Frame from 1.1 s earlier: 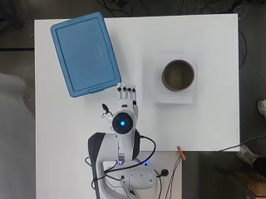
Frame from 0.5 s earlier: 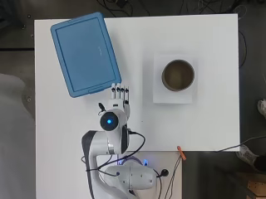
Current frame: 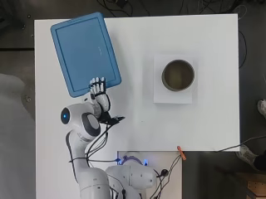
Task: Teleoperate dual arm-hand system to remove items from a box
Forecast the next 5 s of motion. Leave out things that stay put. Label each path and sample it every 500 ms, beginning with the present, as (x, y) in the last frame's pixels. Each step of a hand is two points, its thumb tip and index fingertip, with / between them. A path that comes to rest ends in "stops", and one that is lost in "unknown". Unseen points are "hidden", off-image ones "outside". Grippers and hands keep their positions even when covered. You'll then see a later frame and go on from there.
blue plastic lid: (86, 55) (86, 55) (81, 49) (91, 38) (92, 31) (50, 57) (27, 120) (38, 119) (50, 141) (56, 155) (56, 155)
white five-fingered robot hand: (87, 95)/(91, 81) (91, 85)/(96, 71) (84, 76)/(80, 64) (85, 61)/(82, 51) (79, 50)/(78, 42) (41, 74)/(38, 68) (22, 127)/(15, 119) (31, 135)/(28, 123) (37, 149)/(26, 140) (39, 137)/(34, 110) (76, 87)/(80, 57)

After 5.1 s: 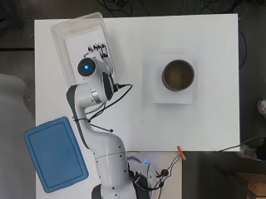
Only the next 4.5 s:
red and white snack packet: (96, 59) hidden hidden hidden hidden hidden (141, 77) (191, 73) hidden (178, 79)
white five-fingered robot hand: (84, 78)/(89, 47) (85, 72)/(88, 49) (87, 68)/(88, 51) (89, 64)/(90, 49) (88, 59)/(88, 44) (99, 65)/(100, 50) (139, 80)/(139, 66) (191, 79)/(189, 66) (177, 73)/(180, 53) (125, 65)/(133, 40)

